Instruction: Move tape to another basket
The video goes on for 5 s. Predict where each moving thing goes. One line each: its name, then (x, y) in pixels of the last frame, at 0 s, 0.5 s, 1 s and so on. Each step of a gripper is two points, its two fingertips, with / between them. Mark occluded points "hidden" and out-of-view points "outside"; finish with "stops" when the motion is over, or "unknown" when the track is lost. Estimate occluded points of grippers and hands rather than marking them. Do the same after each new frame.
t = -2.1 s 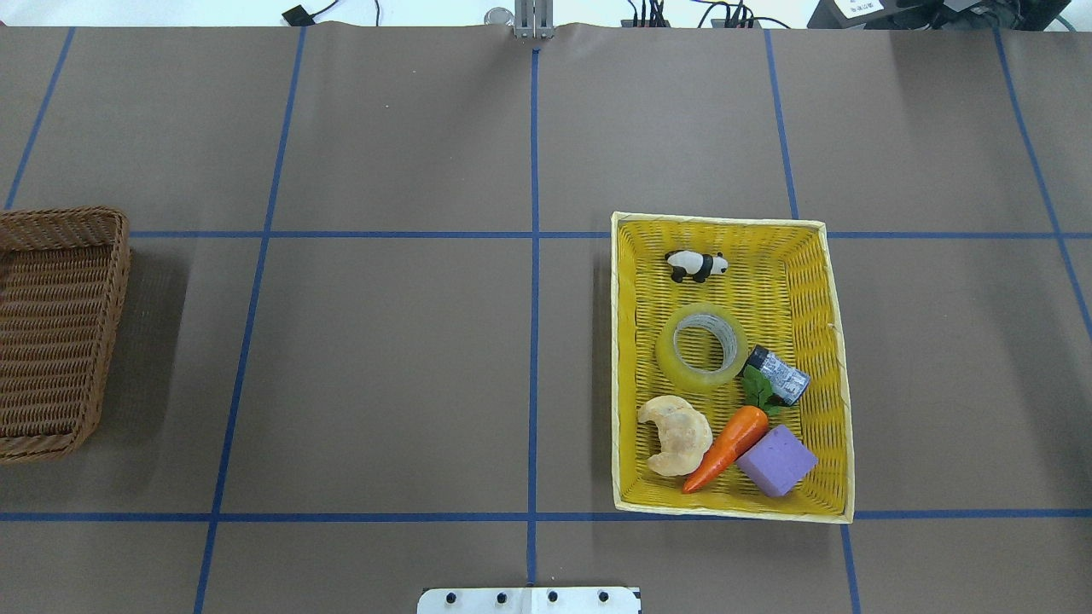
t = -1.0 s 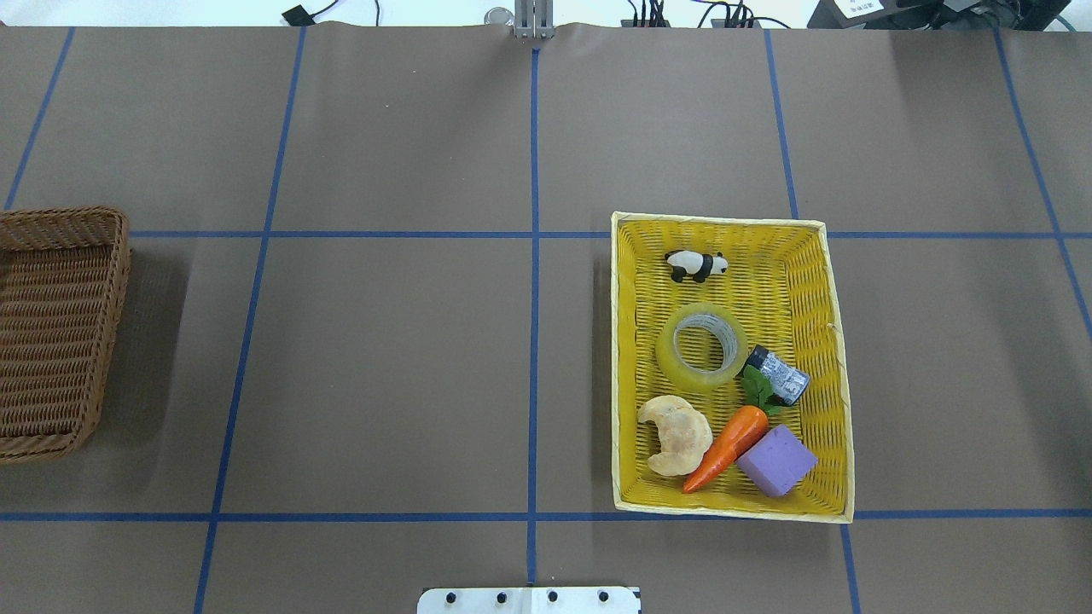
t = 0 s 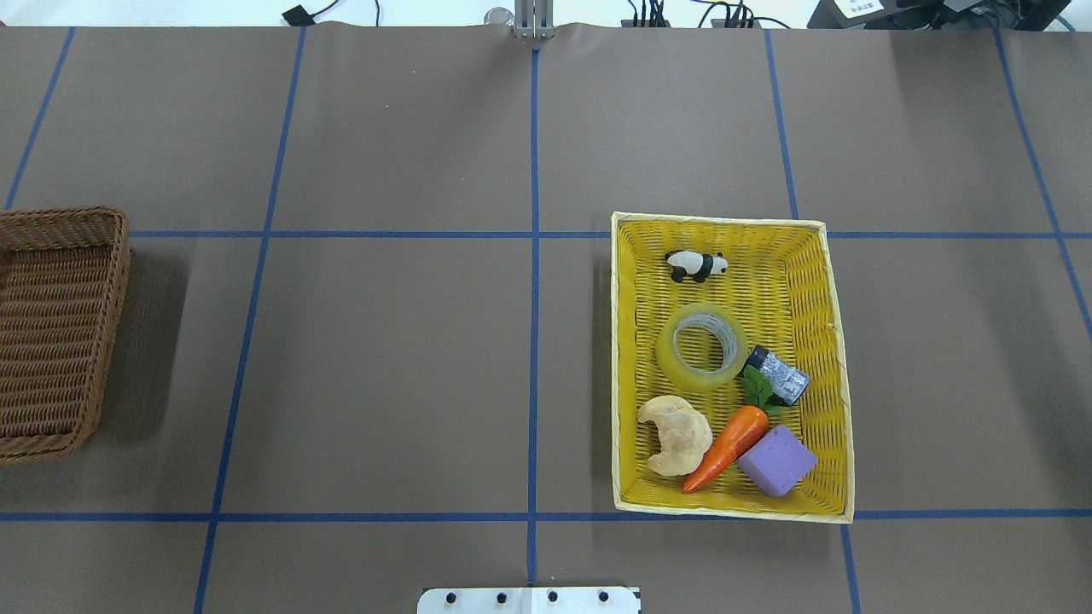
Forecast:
robot's right gripper: outside outside outside outside outside (902, 258)/(964, 243) (759, 313)/(818, 291) (721, 329)/(773, 303) (715, 341)/(763, 315) (714, 347)/(762, 322) (719, 349)/(753, 331)

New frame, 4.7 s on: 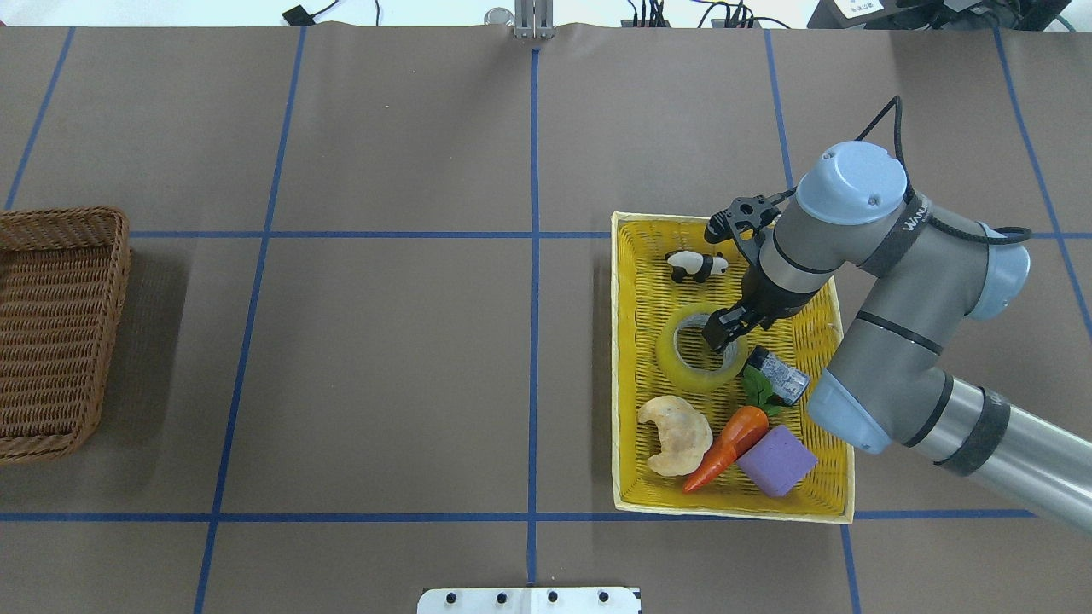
yellow tape roll: (701, 346) (710, 324) (718, 301) (714, 282) (664, 277) (615, 280) (560, 307) (516, 321) (481, 322) (456, 314) (443, 316)
robot's left gripper: outside outside outside outside outside (71, 212)/(114, 192) (138, 193)/(175, 182) (247, 224)/(282, 195) (308, 260)/(326, 207) (355, 298)/(359, 239) (371, 332)/(371, 272)
robot's right gripper: (715, 349)/(760, 326) (727, 346)/(743, 338) (732, 326)/(744, 320) (749, 276)/(762, 274) (697, 276)/(710, 279) (649, 287)/(661, 291) (586, 319)/(599, 321) (528, 339)/(540, 343) (499, 338)/(509, 345) (478, 334)/(486, 341) (465, 326)/(472, 335)

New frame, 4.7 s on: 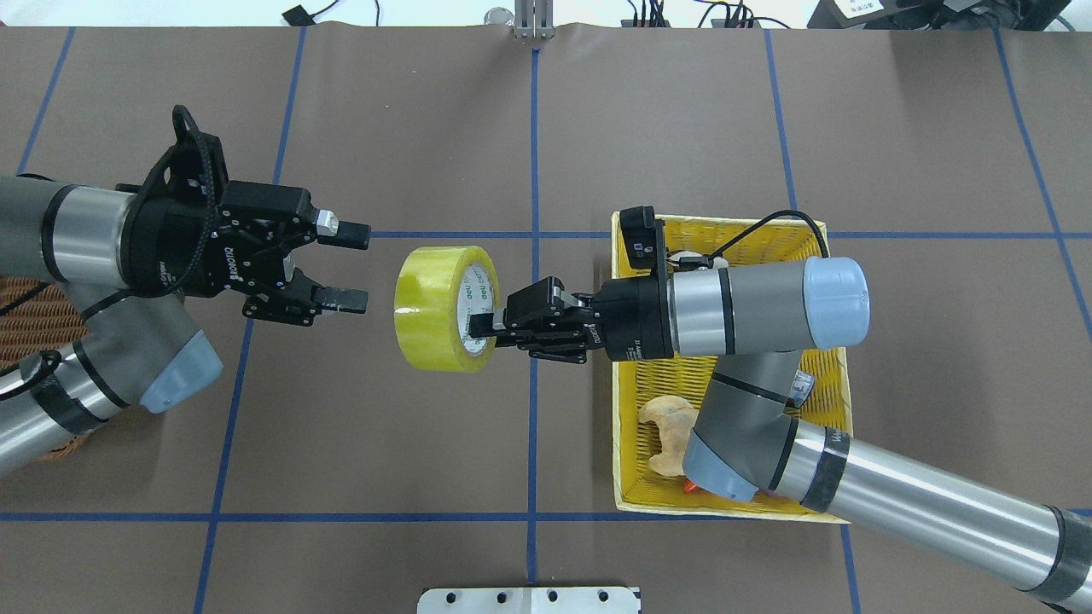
yellow tape roll: (447, 309) (440, 322) (432, 336) (422, 344) (419, 343) (415, 346) (408, 351) (391, 348) (312, 271) (201, 210) (100, 163)
robot's left gripper: (366, 312)/(368, 254) (376, 337)/(374, 278) (394, 337)/(384, 277) (413, 345)/(398, 283) (415, 352)/(398, 295) (415, 349)/(400, 304) (412, 337)/(407, 322) (394, 336)/(389, 322) (294, 243)/(286, 228) (203, 206)/(199, 196) (108, 166)/(112, 160)
robot's right gripper: (469, 328)/(477, 337) (462, 329)/(468, 339) (459, 356)/(465, 365) (441, 367)/(447, 377) (439, 366)/(444, 375) (439, 366)/(444, 376) (437, 363)/(445, 378) (461, 338)/(477, 382) (543, 286)/(559, 313) (652, 183)/(679, 206) (764, 161)/(797, 178)

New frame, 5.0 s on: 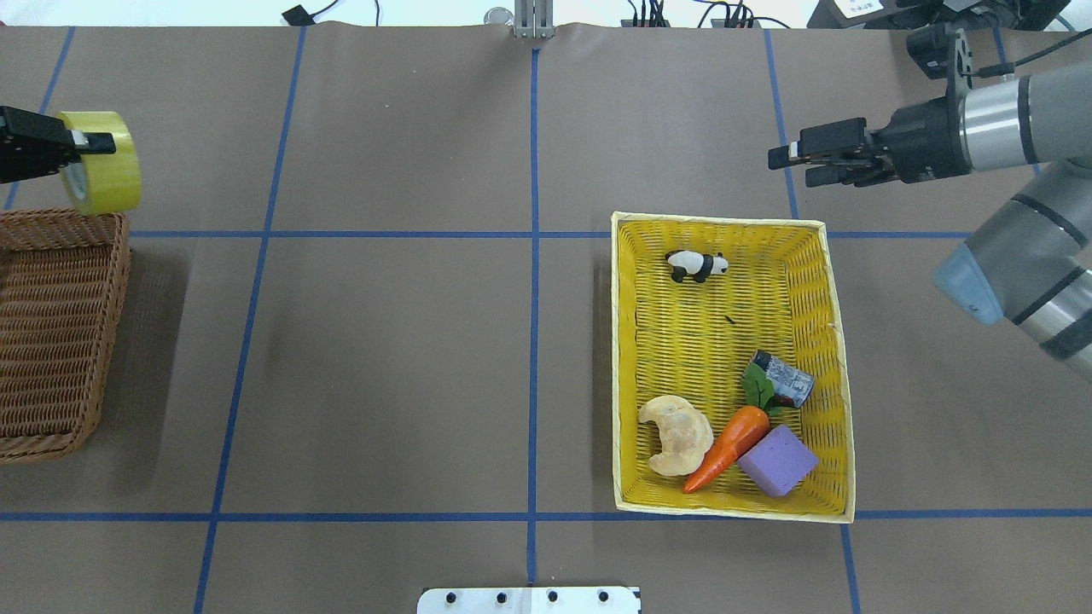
yellow tape roll: (99, 162) (53, 165) (10, 168) (6, 186) (3, 208) (19, 267) (28, 308) (31, 320) (36, 322) stops
robot's left gripper: (107, 166)/(111, 160) (32, 176)/(40, 172) (11, 174)/(21, 169) outside/(2, 179) outside/(10, 211) (20, 282)/(36, 280) (38, 317)/(54, 316) (44, 334)/(59, 333) (47, 340)/(64, 339) (14, 323)/(74, 323) outside
robot's right gripper: (764, 161)/(798, 178) (813, 185)/(854, 190) (856, 173)/(905, 167) (845, 205)/(904, 199) (812, 237)/(876, 227) (838, 240)/(903, 230) (906, 240)/(972, 230) (928, 241)/(994, 230) (927, 241)/(992, 230) (926, 240)/(992, 229) (998, 221)/(1068, 212)

